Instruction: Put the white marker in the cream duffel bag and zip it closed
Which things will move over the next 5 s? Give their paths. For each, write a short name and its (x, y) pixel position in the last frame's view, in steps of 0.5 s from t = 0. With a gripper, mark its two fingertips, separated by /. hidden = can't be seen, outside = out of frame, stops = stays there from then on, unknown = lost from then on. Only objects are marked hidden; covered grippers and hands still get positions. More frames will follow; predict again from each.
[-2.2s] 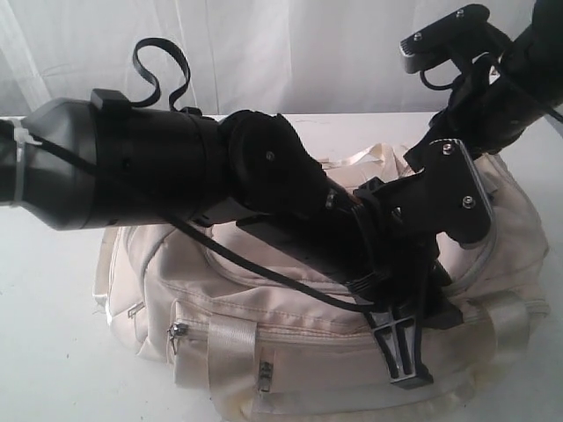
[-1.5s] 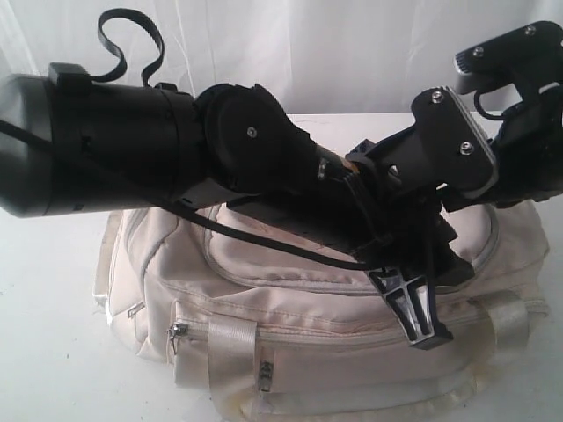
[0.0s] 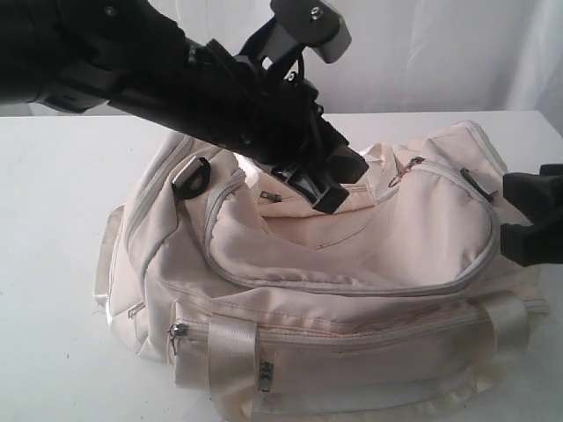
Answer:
robot's left gripper: (284, 46)/(315, 65) (265, 46)/(295, 63) (264, 46)/(293, 64) (237, 3)/(269, 20) (237, 7)/(268, 24) (239, 17)/(270, 33) (239, 17)/(270, 33) (239, 17)/(270, 33) (239, 17)/(270, 33) (239, 17)/(270, 33) outside
robot's right gripper: (504, 185)/(542, 175) (518, 212)/(556, 204) (516, 236)/(553, 231) (522, 234)/(560, 229) (522, 234)/(560, 229) outside outside outside stops

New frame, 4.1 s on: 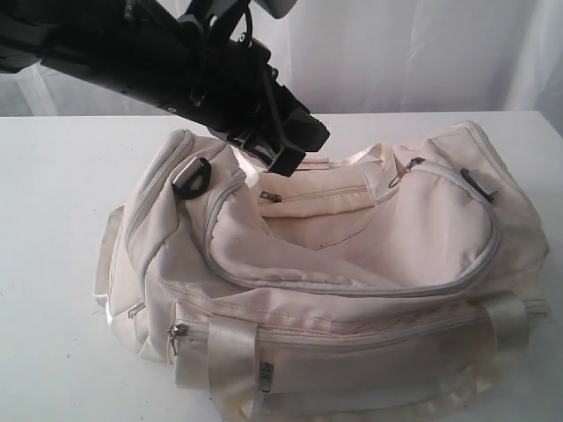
robot's left gripper: (239, 17)/(270, 33) (239, 17)/(270, 33) outside outside outside outside/(26, 77) outside outside outside outside outside
robot's right gripper: outside outside outside (561, 349)/outside outside stops

